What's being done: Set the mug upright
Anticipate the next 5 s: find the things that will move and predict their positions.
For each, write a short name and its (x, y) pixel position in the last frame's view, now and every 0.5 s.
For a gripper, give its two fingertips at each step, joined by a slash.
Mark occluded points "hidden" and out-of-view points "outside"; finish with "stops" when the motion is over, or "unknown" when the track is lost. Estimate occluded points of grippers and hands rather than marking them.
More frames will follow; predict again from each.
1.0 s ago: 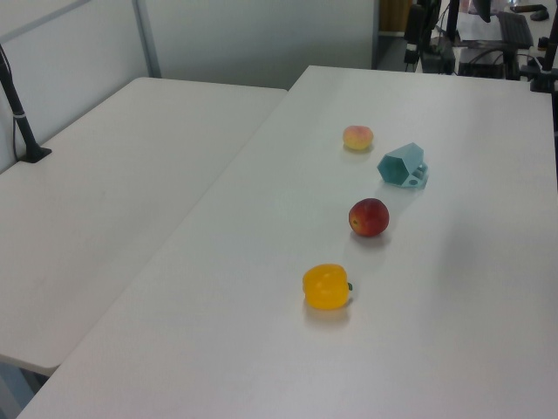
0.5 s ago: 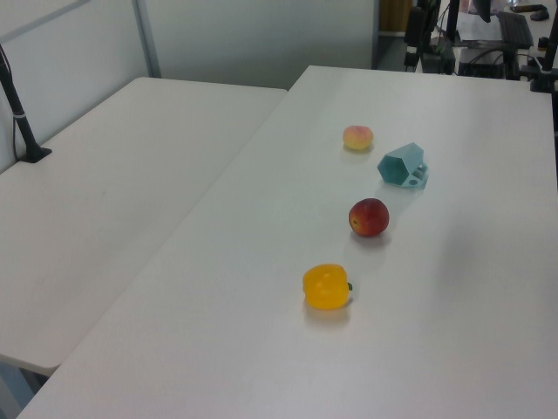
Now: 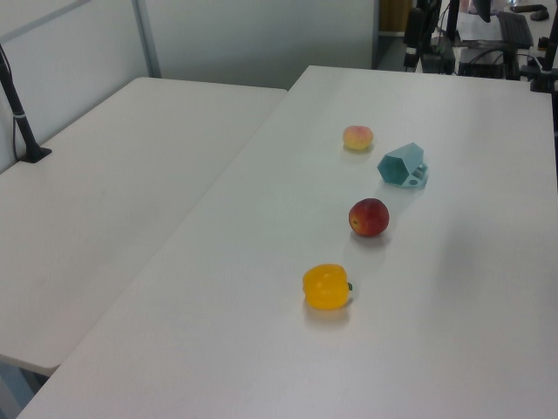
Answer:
teal faceted mug: (403, 166) (403, 166) (403, 166) (403, 166) (403, 166) (403, 165) (407, 163) (408, 158) (402, 153) (386, 137) (372, 125)
gripper: (421, 53)/(409, 66) (419, 73)/(401, 88) (399, 102)/(379, 123) (397, 124)/(378, 152) (398, 143)/(383, 173) (410, 136)/(396, 166) (418, 142)/(409, 167) (415, 143)/(412, 150) (412, 145)/(411, 148) (393, 131)/(391, 133) (377, 124)/(375, 126)

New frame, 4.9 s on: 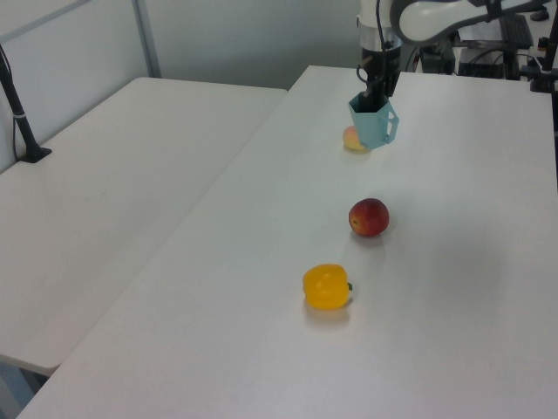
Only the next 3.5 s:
teal faceted mug: (373, 120) (371, 136) (365, 155) (359, 173) (359, 179) stops
gripper: (380, 119)/(378, 121) (373, 136)/(373, 137) (362, 158)/(361, 159) (357, 171)/(357, 174) (352, 156)/(353, 170) (367, 101)/(365, 113) (431, 36)/(416, 40) (450, 24)/(438, 33)

